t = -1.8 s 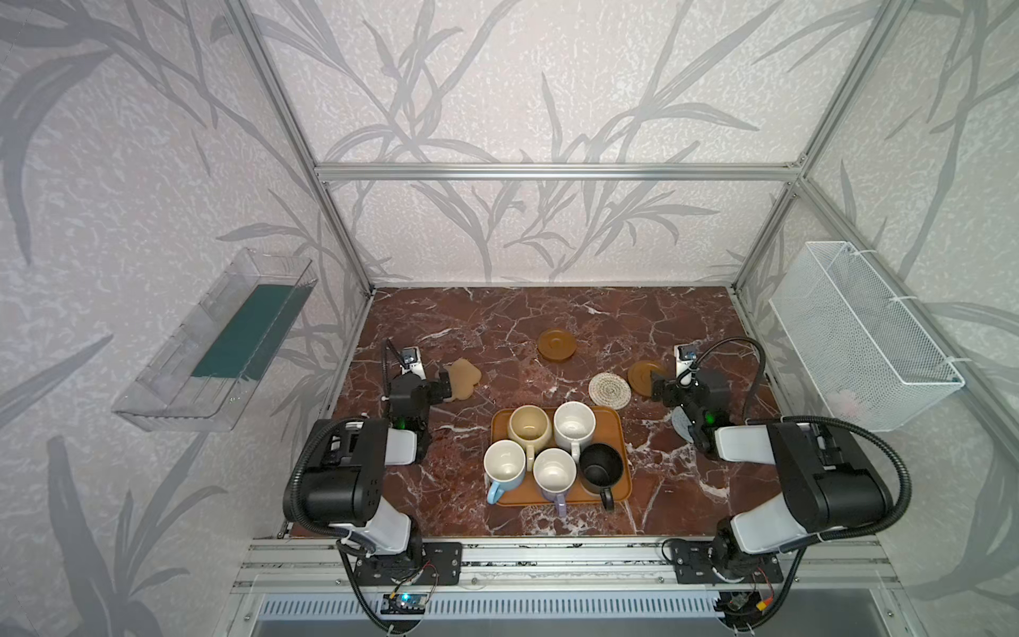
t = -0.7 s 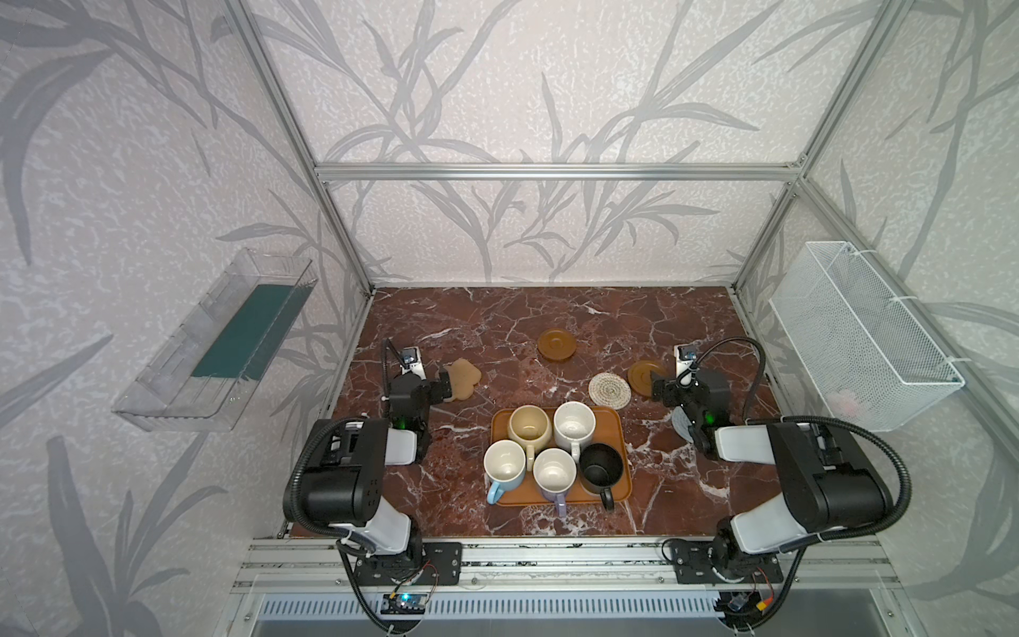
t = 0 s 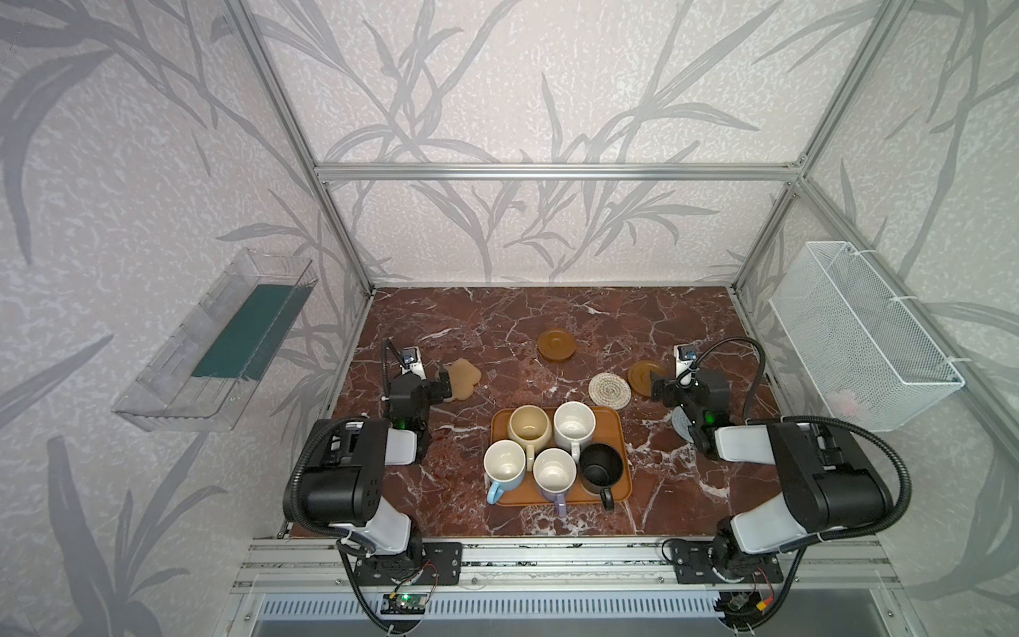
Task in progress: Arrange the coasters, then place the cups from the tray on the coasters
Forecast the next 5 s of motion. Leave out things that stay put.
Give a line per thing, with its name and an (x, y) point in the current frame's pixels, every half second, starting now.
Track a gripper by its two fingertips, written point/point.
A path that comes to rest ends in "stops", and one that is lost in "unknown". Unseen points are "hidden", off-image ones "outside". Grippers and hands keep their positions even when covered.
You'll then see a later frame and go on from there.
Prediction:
robot's left gripper: (402, 373)/(440, 368) (401, 373)/(440, 367) (391, 355)/(432, 347) (418, 354)/(452, 339) (437, 364)/(470, 349) (439, 386)/(471, 369) (442, 384)/(473, 369) (453, 378)/(483, 366) (453, 380)/(482, 369) (452, 364)/(484, 352) (505, 329)/(540, 324)
robot's right gripper: (652, 372)/(690, 368) (652, 371)/(690, 367) (657, 365)/(696, 362) (639, 346)/(672, 342) (636, 365)/(667, 363) (627, 371)/(656, 372) (627, 374)/(656, 375) (632, 365)/(661, 362) (632, 360)/(662, 357) (635, 354)/(666, 351) (631, 352)/(662, 349)

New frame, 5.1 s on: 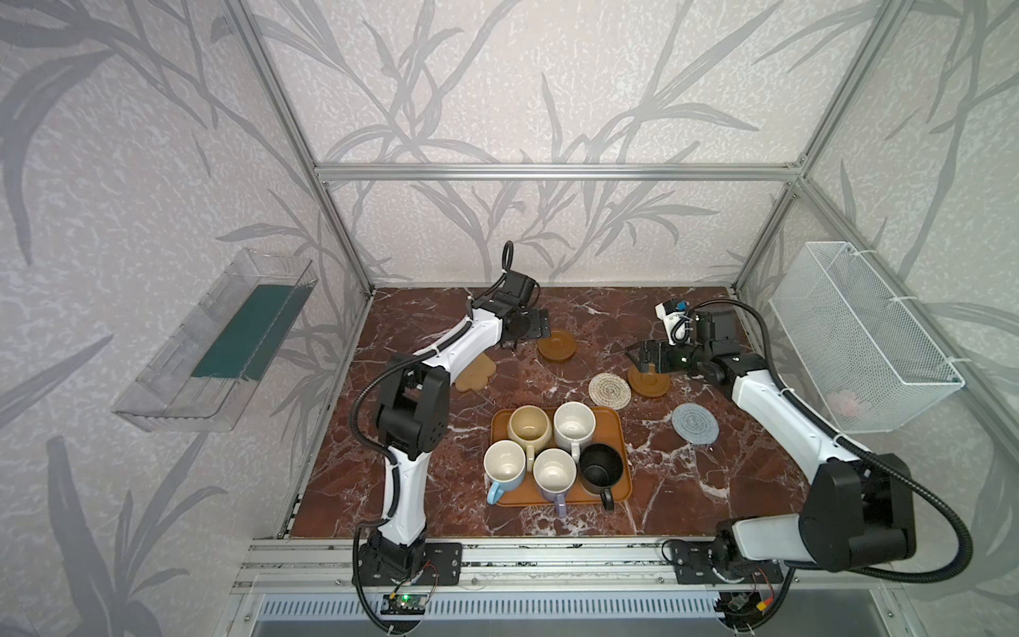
round brown wooden coaster: (556, 344) (556, 344) (556, 345) (555, 346) (550, 351) (535, 362) (524, 368) stops
robot's left gripper: (512, 331)/(545, 326) (529, 339)/(556, 336) (534, 345)/(556, 344) (534, 346)/(551, 345) (528, 353)/(542, 353) (514, 363)/(527, 363) (502, 366)/(516, 366) (500, 368)/(516, 368) (502, 364)/(522, 362) (501, 348)/(538, 342) (522, 355)/(555, 346)
robot's right gripper: (625, 351)/(656, 348) (611, 348)/(640, 344) (611, 349)/(640, 344) (610, 351)/(637, 346) (597, 358)/(623, 350) (585, 361)/(612, 351) (584, 362)/(611, 352) (585, 360)/(612, 351) (587, 357)/(616, 347) (596, 361)/(629, 352) (606, 378)/(624, 375)

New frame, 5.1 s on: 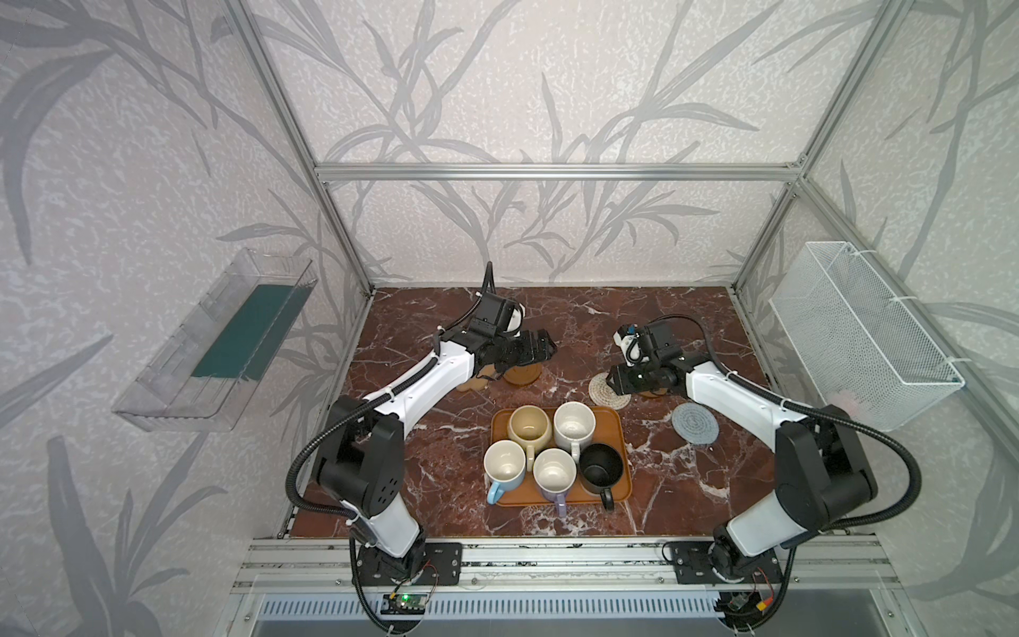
white woven coaster: (608, 390) (608, 390) (594, 376) (577, 367) (565, 368) stops
robot's left gripper: (523, 358)/(556, 349) (530, 362)/(561, 351) (523, 363)/(555, 353) (518, 363)/(551, 353) (515, 362)/(549, 351) (515, 362)/(548, 352) (513, 345)/(547, 335) (523, 339)/(556, 332) (552, 350)/(585, 346) (561, 357)/(594, 352) (567, 354)/(599, 349)
robot's right gripper: (606, 382)/(622, 379) (605, 399)/(615, 398) (591, 384)/(600, 382) (573, 373)/(582, 371) (561, 374)/(570, 372) (558, 375)/(569, 372) (555, 354)/(581, 348) (590, 361)/(627, 352) (630, 363)/(667, 363) (633, 375)/(659, 377) (632, 378)/(650, 380)

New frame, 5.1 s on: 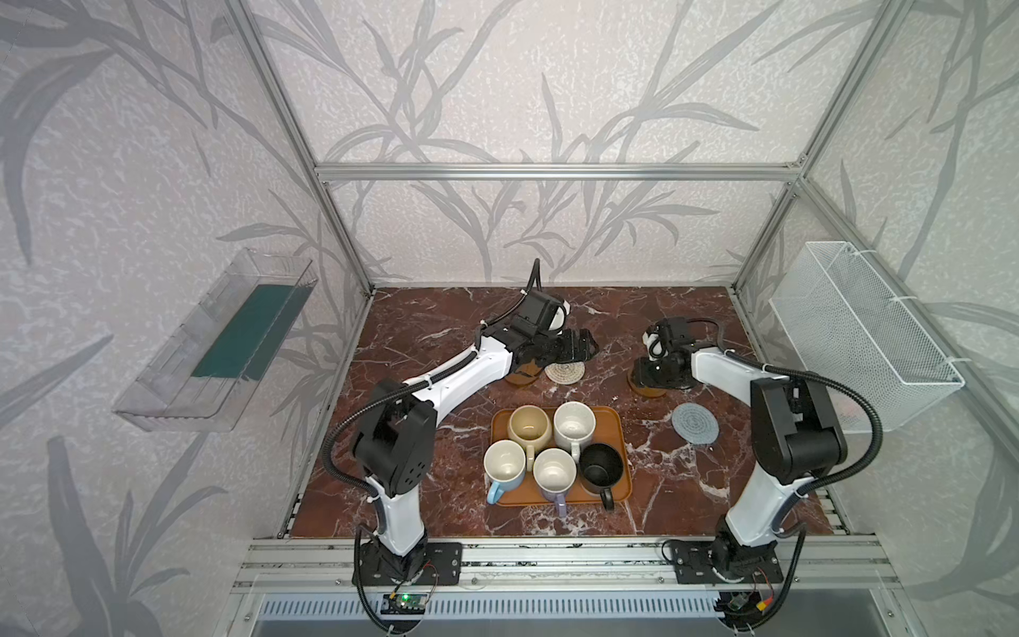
round brown wooden coaster: (648, 379) (648, 379) (646, 379) (626, 376) (613, 369) stops
robot's right gripper: (631, 378)/(649, 380) (630, 377)/(645, 379) (626, 378)/(639, 380) (607, 374)/(619, 374) (592, 367)/(603, 367) (591, 367)/(601, 367) (591, 370)/(602, 370) (591, 373)/(602, 373) (596, 372)/(608, 373) (599, 371)/(610, 371) (601, 346)/(618, 346)

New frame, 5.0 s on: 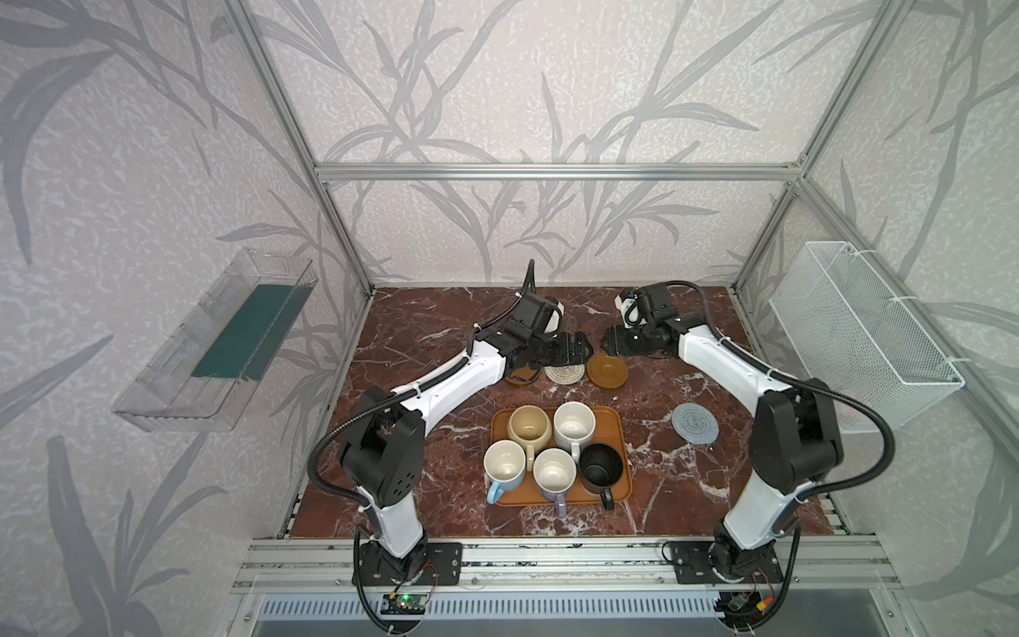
blue-grey woven coaster: (694, 424) (694, 424) (694, 424) (694, 424) (692, 420) (679, 404) (667, 389) (658, 384) (658, 384) (657, 382) (654, 375)
robot's left gripper: (559, 357)/(594, 352) (590, 362)/(625, 363) (610, 378)/(646, 382) (615, 386)/(651, 391) (616, 385)/(652, 389) (613, 378)/(649, 381) (602, 370)/(638, 372) stops
robot's right gripper: (601, 344)/(621, 344) (632, 368)/(671, 369) (665, 388)/(689, 395) (677, 411)/(694, 417) (674, 415)/(688, 422) (660, 397)/(673, 401) (647, 378)/(659, 382) stops

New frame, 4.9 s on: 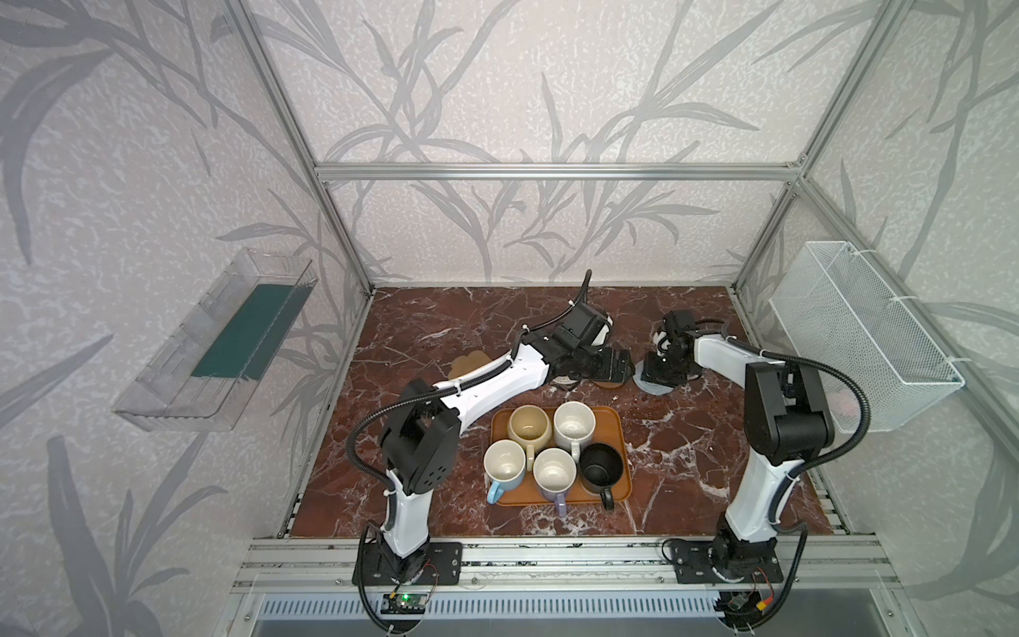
robot's left gripper: (599, 371)/(635, 372) (599, 372)/(635, 373) (599, 371)/(634, 373) (597, 366)/(633, 368) (569, 364)/(609, 365) (535, 392)/(567, 392) (533, 426)/(555, 427) (533, 439)/(548, 439) (529, 444)/(543, 445) stops
robot's right gripper: (640, 379)/(653, 382) (639, 377)/(651, 380) (639, 377)/(651, 380) (640, 369)/(653, 372) (623, 361)/(659, 364) (611, 381)/(647, 378) (609, 391)/(644, 387) stops

